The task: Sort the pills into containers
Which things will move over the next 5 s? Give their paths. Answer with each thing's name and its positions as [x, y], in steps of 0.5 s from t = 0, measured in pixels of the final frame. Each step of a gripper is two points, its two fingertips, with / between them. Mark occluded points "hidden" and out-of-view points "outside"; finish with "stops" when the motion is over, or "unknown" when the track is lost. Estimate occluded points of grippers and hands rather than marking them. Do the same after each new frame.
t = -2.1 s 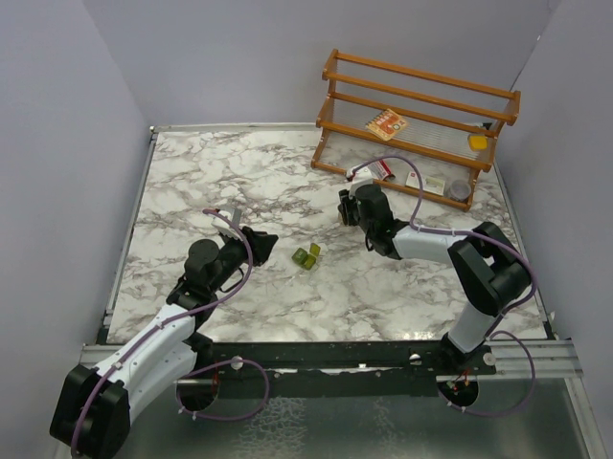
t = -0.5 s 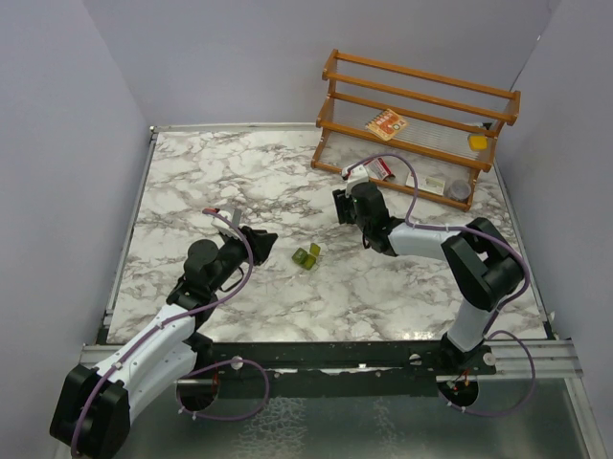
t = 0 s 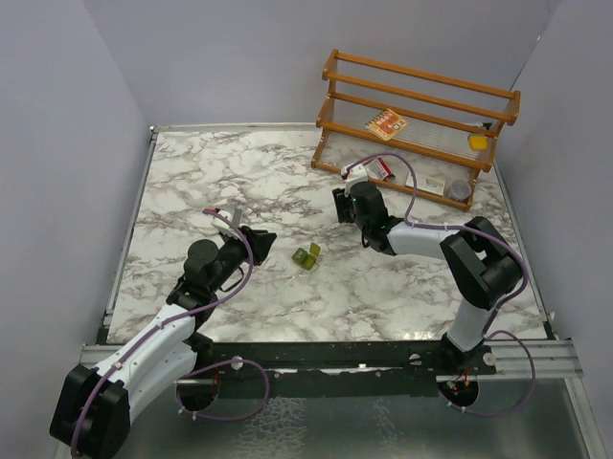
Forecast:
clear pill bottle: hidden hidden [339, 197] [336, 210] [331, 231] [325, 242] [319, 245] [314, 245] [312, 245] [311, 242] [310, 240]
bottle cap with orange label: hidden hidden hidden [344, 200] [340, 219] [331, 229] [324, 233] [318, 234] [315, 234] [313, 232] [312, 229]
robot's left gripper: [269, 231]/[275, 232] [268, 229]/[274, 231] [290, 232]/[294, 236] [304, 239]/[308, 251] [314, 248]/[316, 262] [313, 240]/[318, 260] [315, 243]/[320, 263] [316, 245]/[321, 264] [318, 250]/[321, 265] [318, 248]/[320, 263] [316, 245]/[320, 260]
robot's right gripper: [340, 203]/[353, 199] [341, 195]/[354, 189] [335, 190]/[348, 181] [333, 210]/[342, 198] [330, 232]/[335, 218] [323, 245]/[327, 231] [315, 249]/[318, 235] [310, 250]/[313, 236] [308, 250]/[311, 236] [306, 247]/[309, 232] [306, 243]/[310, 228]

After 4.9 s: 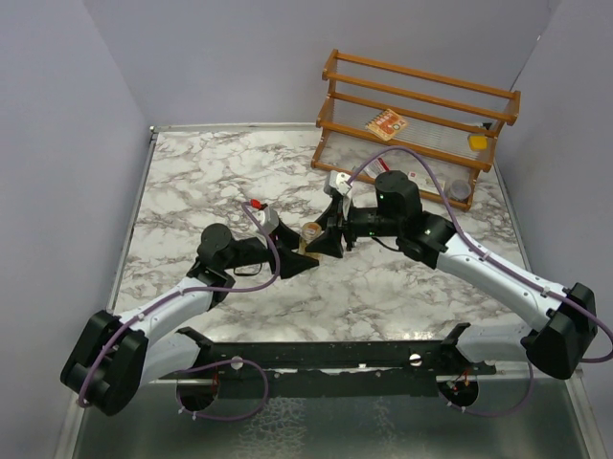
clear pill bottle: [309, 240] [311, 238] [312, 236] [312, 241] [303, 227] [300, 221] stops
bottle cap with orange label: [311, 229] [314, 227] [315, 225] [316, 228] [305, 213] [301, 207] stops
robot's left gripper: [316, 245]/[320, 260] [315, 242]/[319, 257] [315, 242]/[320, 257] [316, 244]/[320, 259] [301, 222]/[311, 237] stops
robot's right gripper: [306, 244]/[309, 230] [308, 240]/[313, 226] [304, 240]/[314, 215] [302, 235]/[314, 205] [312, 200]/[328, 183] [302, 203]/[315, 190] [292, 209]/[304, 195] [291, 211]/[302, 199] [289, 214]/[302, 198] [289, 216]/[305, 198] [292, 213]/[307, 197]

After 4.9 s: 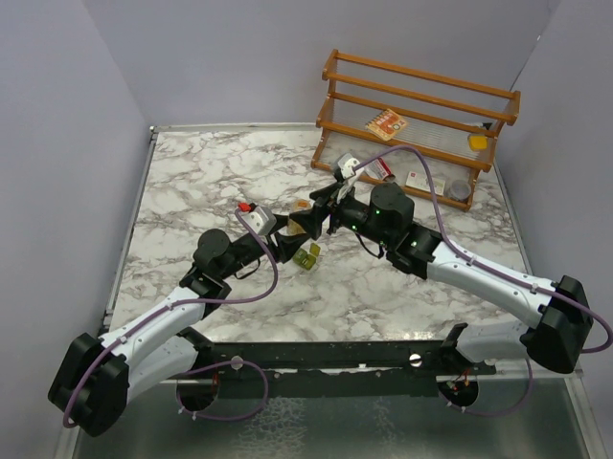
clear pill bottle: [298, 219] [298, 219] [302, 223] [310, 242] [317, 258] [320, 262] [321, 241] [310, 224] [303, 218] stops
bottle cap with orange label: [301, 206] [301, 206] [305, 210] [312, 230] [320, 248] [322, 253] [323, 232] [312, 214] [304, 207] stops
robot's left gripper: [298, 219]/[309, 232] [298, 219]/[309, 232] [304, 222]/[314, 237] [316, 239]/[320, 258] [325, 257]/[324, 278] [328, 261]/[325, 282] [323, 238]/[327, 259] [310, 219]/[319, 236] [302, 217]/[313, 232] stops
robot's right gripper: [291, 214]/[308, 196] [295, 209]/[303, 201] [297, 214]/[304, 205] [307, 232]/[311, 220] [315, 252]/[317, 237] [314, 260]/[321, 220] [315, 253]/[324, 214] [309, 233]/[327, 198] [297, 220]/[319, 188] [290, 220]/[312, 190] [290, 216]/[309, 193]

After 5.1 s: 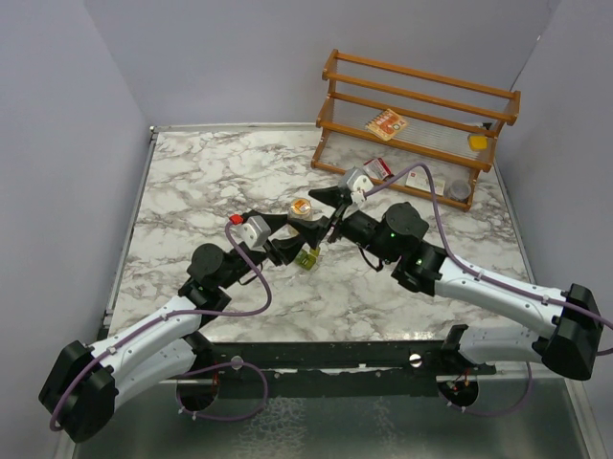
clear pill bottle: [300, 217] [300, 217] [300, 217] [300, 217] [299, 217] [299, 217] [305, 229] [311, 251] [318, 271] stops
bottle cap with orange label: [301, 206] [301, 206] [301, 206] [300, 206] [300, 206] [300, 206] [306, 218] [313, 243] [320, 266] stops
robot's left gripper: [299, 216]/[311, 230] [299, 216]/[311, 230] [299, 216]/[311, 230] [299, 216]/[311, 230] [299, 216]/[311, 230] [299, 216]/[311, 231] [308, 227]/[317, 245] [319, 250]/[322, 271] [326, 271]/[323, 294] stops
robot's right gripper: [289, 217]/[308, 193] [290, 215]/[305, 196] [289, 213]/[304, 193] [288, 213]/[302, 194] [291, 211]/[299, 200] [291, 211]/[300, 199] [299, 222]/[306, 209] [305, 248]/[308, 233] [315, 273]/[315, 256] [311, 274]/[310, 257] [310, 276]/[310, 251]

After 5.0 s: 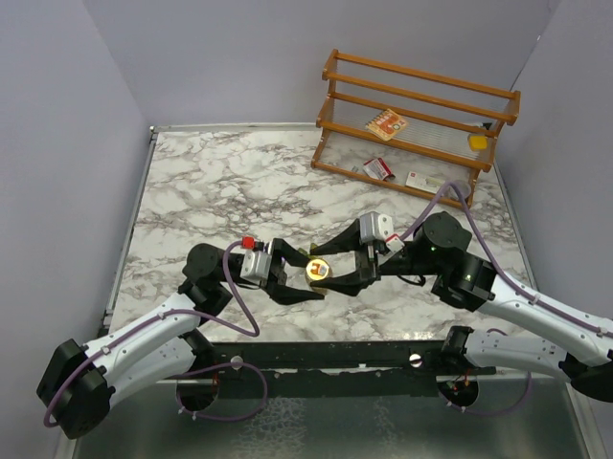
clear pill bottle: [318, 274] [317, 262] [316, 249] [315, 236] [304, 220] [302, 217] stops
bottle cap with orange label: [318, 270] [317, 256] [316, 243] [315, 229] [304, 213] [302, 208] stops
robot's left gripper: [329, 273]/[326, 296] [330, 273]/[327, 296] [326, 250]/[329, 272] [317, 231]/[325, 250] [304, 217]/[316, 233] [301, 215]/[314, 230] stops
robot's right gripper: [310, 276]/[310, 251] [309, 278]/[311, 237] [307, 268]/[315, 225] [300, 249]/[315, 209] [296, 235]/[318, 199] [282, 230]/[308, 195] [288, 220]/[313, 191] [287, 220]/[312, 192] [288, 218]/[311, 192] [287, 218]/[309, 194] [288, 213]/[305, 195]

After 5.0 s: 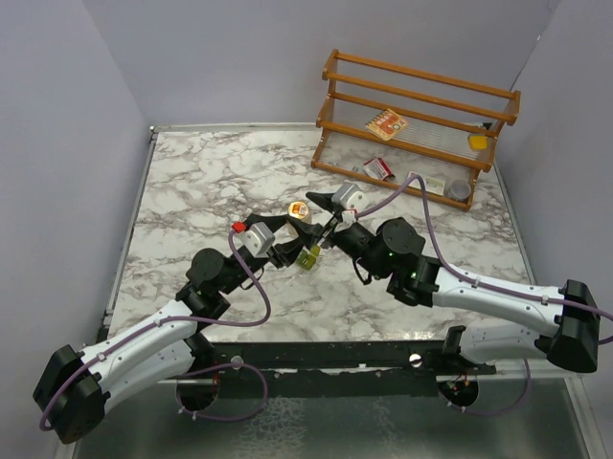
clear pill bottle: [299, 218] [299, 218] [301, 220] [313, 239] [322, 267] [325, 262] [316, 242] [305, 250] [303, 258] [304, 260] hidden
bottle cap with orange label: [298, 209] [299, 209] [300, 211] [316, 230] [334, 237] [345, 225] [359, 210] [369, 207] [372, 208] stops
robot's left gripper: [298, 216]/[311, 231] [298, 216]/[311, 231] [301, 219]/[313, 235] [316, 234]/[323, 254] [330, 268]/[328, 292] [331, 261]/[331, 284] [311, 236]/[321, 251] [295, 258]/[307, 270] [288, 273]/[301, 282] stops
robot's right gripper: [288, 213]/[305, 195] [290, 211]/[300, 200] [291, 213]/[301, 202] [306, 231]/[314, 217] [327, 241]/[333, 225] [335, 230]/[343, 216] [350, 202]/[363, 195] [361, 205]/[374, 200] [363, 204]/[377, 200] [363, 204]/[377, 200] [363, 210]/[377, 206]

